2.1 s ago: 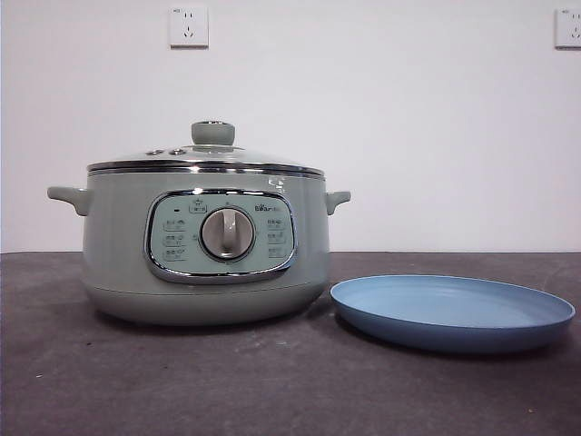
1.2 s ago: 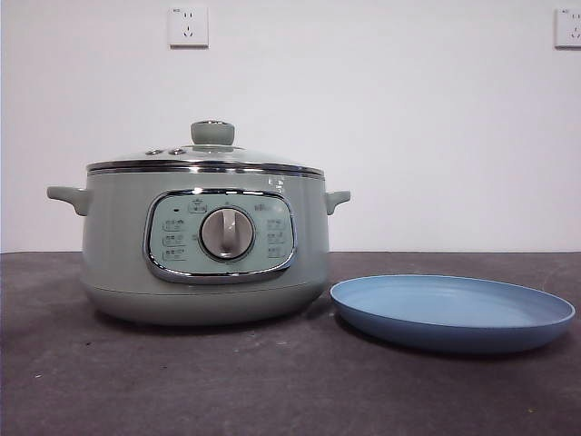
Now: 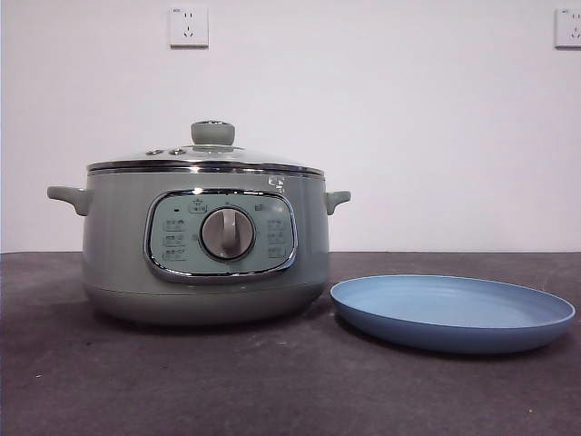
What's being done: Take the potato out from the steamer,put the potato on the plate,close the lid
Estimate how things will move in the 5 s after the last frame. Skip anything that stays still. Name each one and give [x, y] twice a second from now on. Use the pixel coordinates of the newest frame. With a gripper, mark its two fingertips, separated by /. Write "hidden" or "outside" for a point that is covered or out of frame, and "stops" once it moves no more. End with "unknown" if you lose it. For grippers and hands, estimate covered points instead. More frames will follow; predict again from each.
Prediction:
glass lid with knob: [206, 155] [206, 155] [206, 155] [206, 155] [206, 155] [206, 155] [206, 155] [207, 155] [193, 119] [125, 4] hidden
left gripper: outside outside outside [116, 29]/[163, 0] [168, 79]/[218, 54] [194, 133]/[247, 127] [198, 136]/[247, 135] [201, 139]/[238, 140] [198, 121]/[234, 121] outside outside
right gripper: outside outside outside outside outside outside outside outside outside [386, 0]/[435, 16] [256, 23]/[321, 68]

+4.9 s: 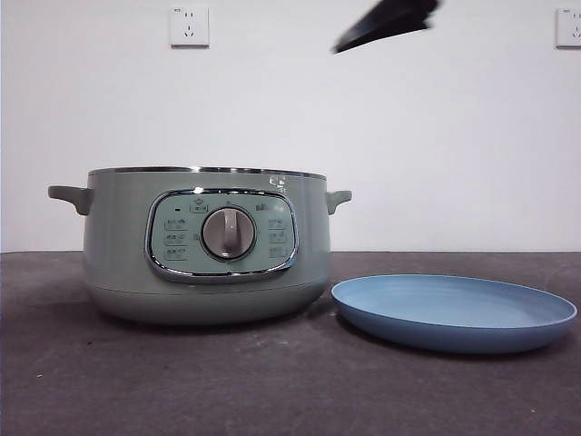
brown potato: hidden hidden hidden hidden hidden hidden hidden [275, 52] [392, 10] [429, 104] [438, 245]
right gripper: [271, 0]/[333, 51] [202, 114]/[276, 137] [179, 188]/[258, 195] [183, 218]/[256, 222] [185, 216]/[247, 222] [185, 214]/[234, 222] [187, 198]/[236, 209] [248, 39]/[303, 48] [362, 7]/[420, 6] [401, 92]/[460, 85] [407, 233]/[467, 228]

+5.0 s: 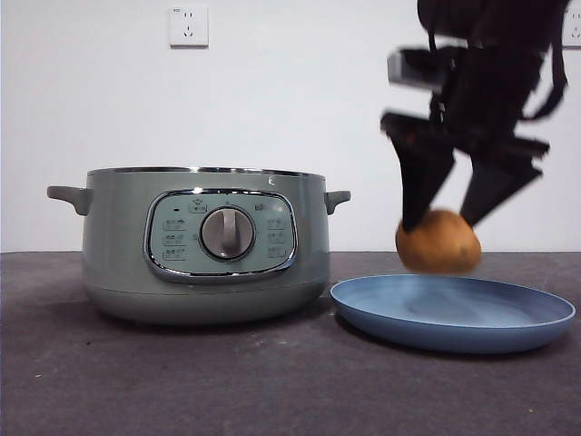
glass lid with knob: hidden hidden [93, 0] [134, 28] [173, 93] [196, 140] [207, 153] stops
brown potato: [438, 243] [447, 290] [453, 290] stops
left gripper: outside outside outside outside [172, 74]/[212, 75] [188, 119]/[226, 119] [199, 137]/[236, 138] [196, 137]/[242, 130] [194, 135]/[245, 124] outside outside
right gripper: [407, 231]/[467, 226] [415, 282]/[477, 277] [421, 282]/[484, 278] [408, 227]/[490, 234] [425, 60]/[510, 87] outside outside outside outside outside outside

